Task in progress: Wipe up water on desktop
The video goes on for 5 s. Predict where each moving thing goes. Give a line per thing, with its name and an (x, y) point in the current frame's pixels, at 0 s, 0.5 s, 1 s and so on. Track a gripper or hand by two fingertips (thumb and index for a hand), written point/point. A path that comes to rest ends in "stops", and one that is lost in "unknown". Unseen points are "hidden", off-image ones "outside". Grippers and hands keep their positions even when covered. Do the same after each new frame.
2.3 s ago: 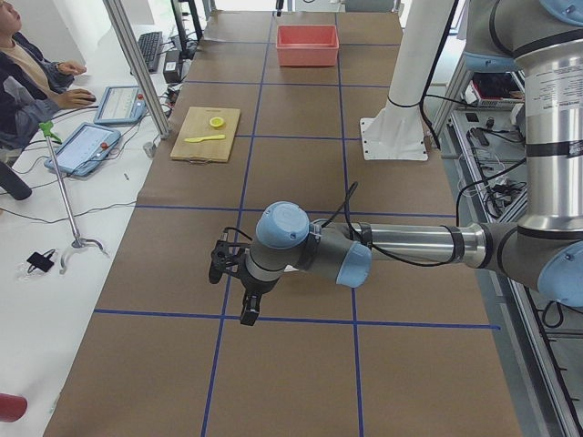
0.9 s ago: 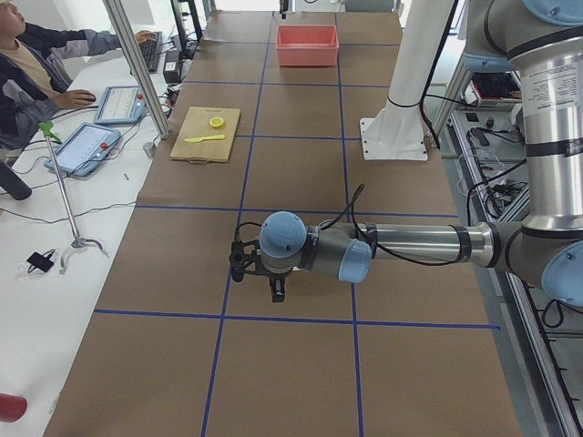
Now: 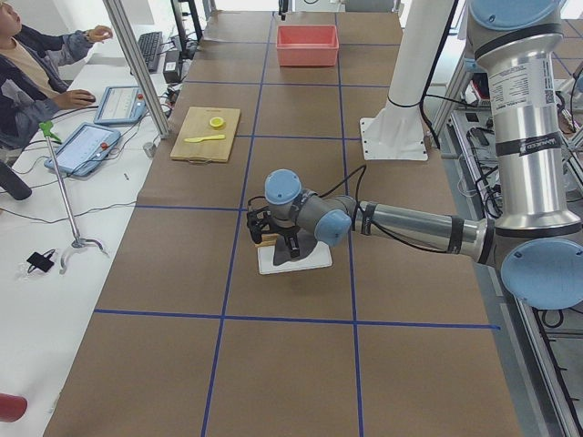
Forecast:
dark grey cloth: (294, 246) (294, 246) (294, 246) (294, 246) (294, 246) (294, 245) (291, 236) (273, 198) (263, 151) (259, 114) (267, 106)
human hand on the left: (88, 94)/(96, 98) (88, 94)/(96, 98) (88, 94)/(95, 98) (88, 94)/(95, 98) (87, 94)/(95, 98) (60, 79)/(66, 80) (40, 71)/(45, 68) (53, 88)/(61, 87) outside outside outside
human hand on the right: (102, 40)/(112, 36) (71, 81)/(77, 76) outside outside outside outside (64, 86)/(72, 83) outside outside (58, 91)/(66, 89) (58, 91)/(66, 90)
robot's left gripper: (292, 253)/(286, 229) (297, 250)/(292, 229) (298, 245)/(294, 225) (300, 247)/(296, 228) (299, 243)/(297, 237) (298, 239)/(297, 236) (299, 230)/(299, 230) (281, 184)/(281, 183) (261, 121)/(261, 120) (264, 94)/(263, 93) (268, 84)/(267, 84)
robot's right gripper: (284, 21)/(282, 16) (284, 21)/(282, 17) (285, 21)/(282, 17) (284, 21)/(281, 16) (284, 21)/(281, 16) (284, 21)/(282, 16) (283, 21)/(281, 16) (275, 22)/(273, 18) (269, 37)/(268, 33) (283, 59)/(279, 56) (298, 76)/(289, 70)

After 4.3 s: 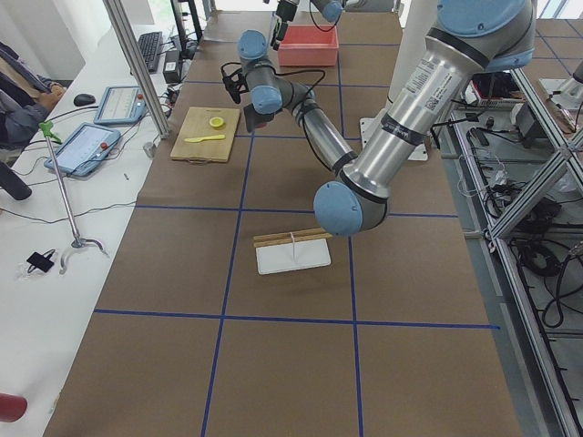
dark grey cloth: (257, 117) (265, 108) (273, 100) (280, 93) (287, 91) (290, 92) (295, 88) (305, 79) (312, 83) (315, 102) (318, 120)
robot's left gripper: (262, 100)/(262, 99) (267, 86)/(267, 85) (271, 82)/(270, 81) (283, 77)/(283, 77) (291, 76)/(290, 76) (292, 76)/(291, 75) (295, 79)/(290, 69) (277, 84)/(266, 67) (249, 120)/(241, 101) (230, 168)/(225, 147) (223, 181)/(219, 156)
robot's right gripper: (278, 53)/(275, 50) (293, 71)/(286, 67) (303, 82)/(293, 75) (304, 83)/(293, 75) (306, 84)/(296, 77) (306, 86)/(302, 83) (304, 82)/(304, 82) (304, 76)/(304, 75) (309, 78)/(309, 78) (314, 90)/(314, 89) (322, 125)/(322, 125)

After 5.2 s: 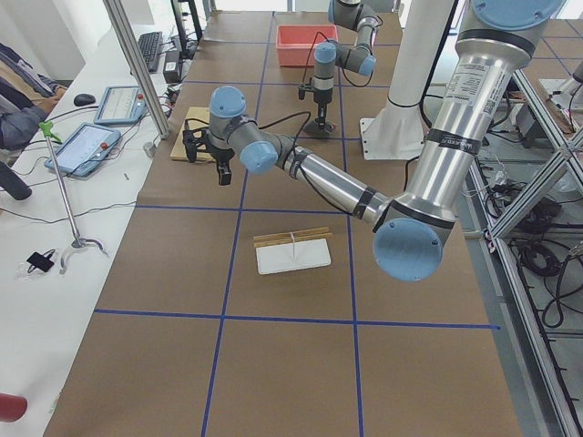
dark grey cloth: (320, 128) (317, 120) (313, 111) (310, 97) (305, 76) (301, 54) (304, 34) (312, 27) (316, 44) stops
robot's left gripper: (221, 184)/(216, 160) (217, 189)/(213, 164) (212, 194)/(208, 169) (211, 195)/(208, 170) (211, 195)/(208, 170) (210, 194)/(207, 168) (211, 195)/(207, 169) (211, 194)/(207, 168) (212, 196)/(208, 170) (213, 240)/(220, 215) (219, 282)/(232, 255)
robot's right gripper: (321, 126)/(321, 126) (313, 93)/(312, 93) (312, 91)/(312, 90) (316, 119)/(316, 118) (313, 99)/(313, 99) (307, 62)/(307, 61) (307, 23)/(307, 23) (317, 13)/(316, 13) (316, 17)/(315, 12) (300, 17)/(297, 8) (281, 16)/(280, 8)

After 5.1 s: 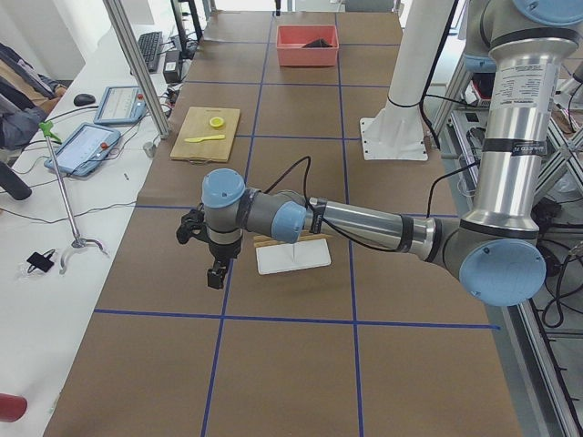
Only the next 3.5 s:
robot's left gripper: (220, 286)/(234, 258) (236, 304)/(249, 275) (246, 296)/(257, 266) (248, 282)/(255, 252) (252, 280)/(260, 250) (267, 274)/(274, 243) (269, 275)/(276, 245) (266, 284)/(273, 254)

